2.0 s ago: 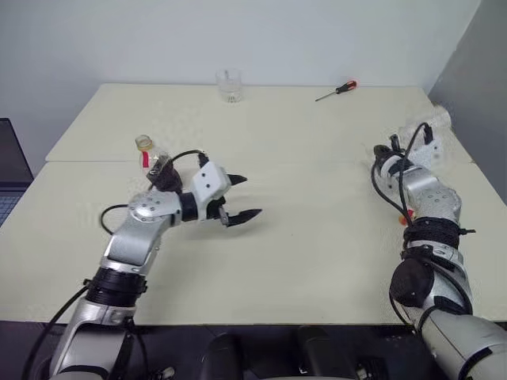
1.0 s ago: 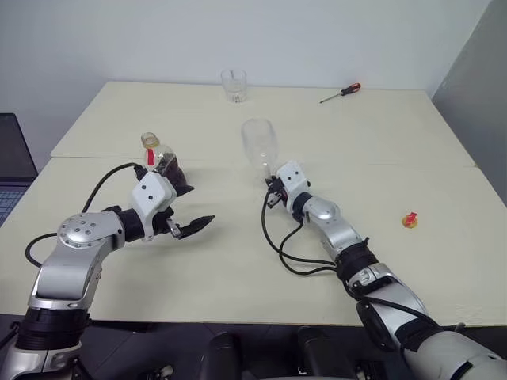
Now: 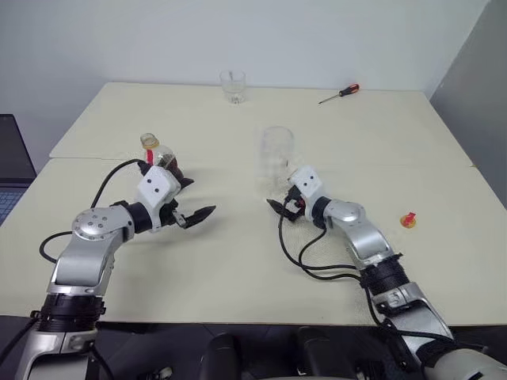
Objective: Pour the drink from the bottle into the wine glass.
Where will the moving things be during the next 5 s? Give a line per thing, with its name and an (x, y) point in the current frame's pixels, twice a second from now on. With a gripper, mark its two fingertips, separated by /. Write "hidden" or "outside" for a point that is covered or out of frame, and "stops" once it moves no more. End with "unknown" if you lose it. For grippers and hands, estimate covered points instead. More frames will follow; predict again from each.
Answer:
plastic bottle of dark drink: (164, 163) (165, 163) (168, 163) (168, 163) (168, 163) (168, 163) (170, 163) (184, 151) (219, 103) (234, 96) (239, 101)
left gripper: (194, 180)/(216, 206) (158, 180)/(189, 197) (141, 178)/(176, 188) (142, 171)/(176, 181) (152, 164)/(184, 176) (164, 159)/(196, 172) (166, 157)/(196, 169) (174, 145)/(197, 153) (213, 93)/(238, 102) (228, 87)/(244, 102) (238, 92)/(246, 109)
right gripper: (266, 199)/(288, 179) (295, 191)/(311, 160) (258, 161)/(271, 122) (247, 166)/(260, 128) (246, 164)/(260, 127) (249, 165)/(263, 128) (253, 170)/(267, 133) (264, 171)/(282, 135) (302, 180)/(329, 151) (305, 191)/(333, 166) (308, 185)/(338, 161)

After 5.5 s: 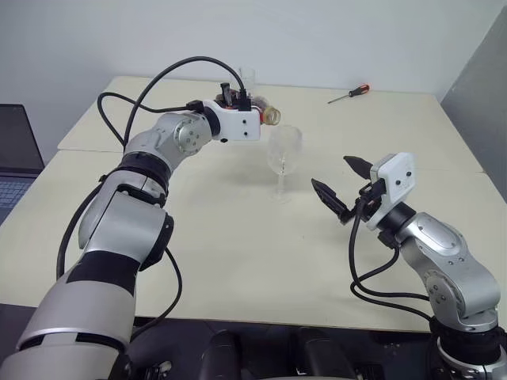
plastic bottle of dark drink: (245, 107) (249, 103) (250, 100) (250, 96) (248, 96) (247, 96) (247, 95) (245, 89) (178, 126) (162, 151) (164, 154)
left gripper: (249, 97)/(249, 116) (250, 93)/(250, 115) (253, 90)/(248, 112) (253, 87)/(246, 108) (252, 87)/(244, 108) (250, 87)/(243, 108) (250, 86)/(243, 108) (242, 78)/(252, 97) (164, 128)/(191, 132) (151, 149)/(177, 153) (142, 151)/(172, 156)
right gripper: (311, 179)/(343, 157) (316, 177)/(349, 156) (322, 175)/(356, 154) (323, 175)/(356, 154) (320, 176)/(353, 155) (317, 179)/(349, 155) (315, 180)/(347, 157) (311, 177)/(341, 150) (278, 172)/(303, 131) (265, 169)/(291, 139) (272, 174)/(296, 142)

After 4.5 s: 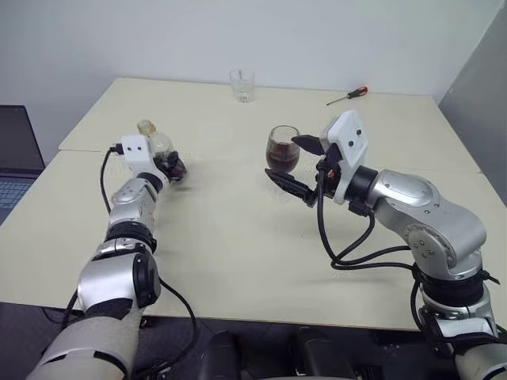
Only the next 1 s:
left gripper: (151, 149)/(177, 153) (142, 151)/(172, 156) (134, 150)/(167, 160)
right gripper: (265, 169)/(291, 139) (272, 174)/(296, 142) (282, 180)/(303, 145)

